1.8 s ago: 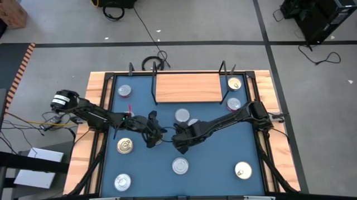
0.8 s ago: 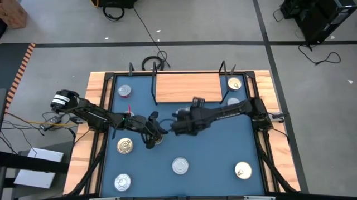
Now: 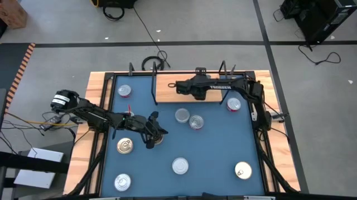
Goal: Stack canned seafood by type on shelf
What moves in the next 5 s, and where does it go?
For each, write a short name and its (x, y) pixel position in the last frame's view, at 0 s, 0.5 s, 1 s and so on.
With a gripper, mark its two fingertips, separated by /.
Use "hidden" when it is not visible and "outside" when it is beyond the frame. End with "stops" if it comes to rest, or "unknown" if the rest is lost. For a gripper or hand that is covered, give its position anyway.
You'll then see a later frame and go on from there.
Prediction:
robot's left gripper: (168, 133)/(168, 133) (168, 133)/(168, 133) (167, 135)/(167, 135) (167, 135)/(167, 135) (168, 132)/(168, 132) (168, 129)/(168, 130) (167, 127)/(167, 127) (156, 116)/(156, 117) stops
robot's right gripper: (203, 82)/(203, 77) (205, 83)/(205, 78) (205, 86)/(205, 79) (206, 90)/(207, 82) (199, 79)/(199, 79) (203, 82)/(203, 82) (202, 79)/(202, 79) (206, 93)/(206, 92) (206, 109)/(206, 109) (199, 103)/(199, 103) (196, 101)/(196, 101)

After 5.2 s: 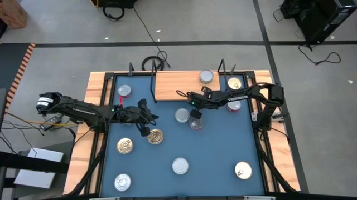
gold-lidded can with pink and blue label: (156, 137) (156, 137) (156, 137) (156, 137) (156, 137) (156, 137) (155, 135) (156, 142) (161, 146) (164, 152) (163, 150)
robot's left gripper: (158, 117)/(158, 118) (159, 124)/(159, 124) (156, 135)/(156, 135) (147, 142)/(146, 143) (151, 142)/(150, 146) (152, 141)/(150, 144) (152, 141)/(151, 142) (152, 146)/(152, 147) (160, 151)/(160, 151) (164, 150)/(164, 150) (163, 149)/(163, 149)
robot's right gripper: (195, 102)/(196, 102) (191, 114)/(191, 114) (188, 133)/(188, 132) (186, 137)/(186, 137) (185, 137)/(185, 137) (184, 137)/(184, 137) (184, 137)/(184, 137) (184, 137)/(184, 137) stops

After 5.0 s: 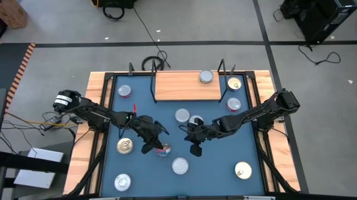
gold-lidded can with pink and blue label: (163, 150) (163, 148) (164, 147) (164, 147) (165, 147) (165, 147) (165, 147) (165, 147) (165, 134) (166, 113) (167, 92)
robot's left gripper: (163, 149)/(163, 149) (164, 145)/(163, 146) (167, 142)/(166, 146) (166, 141)/(162, 149) (166, 139)/(161, 151) (166, 140)/(162, 151) (166, 142)/(162, 152) (167, 143)/(163, 152) (167, 139)/(164, 146) (166, 110)/(166, 117) (168, 89)/(168, 96)

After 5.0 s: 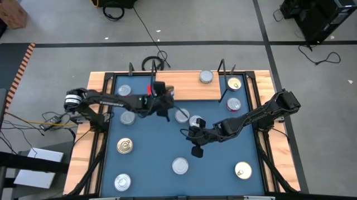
gold-lidded can with pink and blue label: (167, 92) (166, 86) (166, 84) (166, 83) (166, 84) (165, 82) stops
robot's left gripper: (168, 89)/(168, 96) (168, 83)/(168, 89) (166, 79)/(166, 86) (167, 80)/(168, 87) (167, 80)/(168, 89) (166, 79)/(167, 88) (170, 78)/(171, 87) (171, 76)/(172, 77) (170, 82)/(170, 82) (169, 82)/(169, 82) (171, 80)/(171, 80)

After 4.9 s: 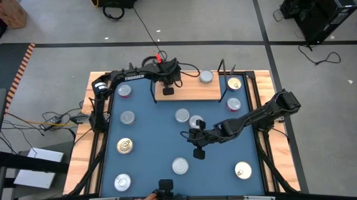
robot's left gripper: (171, 80)/(171, 81) (173, 77)/(173, 77) (172, 75)/(172, 76) (180, 73)/(180, 74) (178, 78)/(178, 78) (163, 92)/(163, 92) (149, 103)/(149, 103) (138, 115)/(138, 115) (132, 119)/(132, 119) (128, 117)/(128, 117) (126, 117)/(126, 117)
robot's right gripper: (188, 141)/(188, 141) (188, 143)/(188, 143) (186, 141)/(186, 141) (186, 142)/(186, 141) (185, 141)/(185, 141) (180, 137)/(180, 137) (175, 131)/(175, 131) (170, 123)/(170, 123) stops

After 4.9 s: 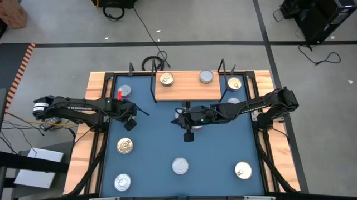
robot's left gripper: (127, 117)/(127, 117) (128, 116)/(128, 116) (128, 118)/(128, 118) (125, 114)/(125, 114) (129, 93)/(129, 93) (126, 90)/(126, 90) (124, 90)/(124, 90) (127, 94)/(127, 94) (129, 101)/(129, 101) (132, 106)/(132, 107) (133, 108)/(133, 108)

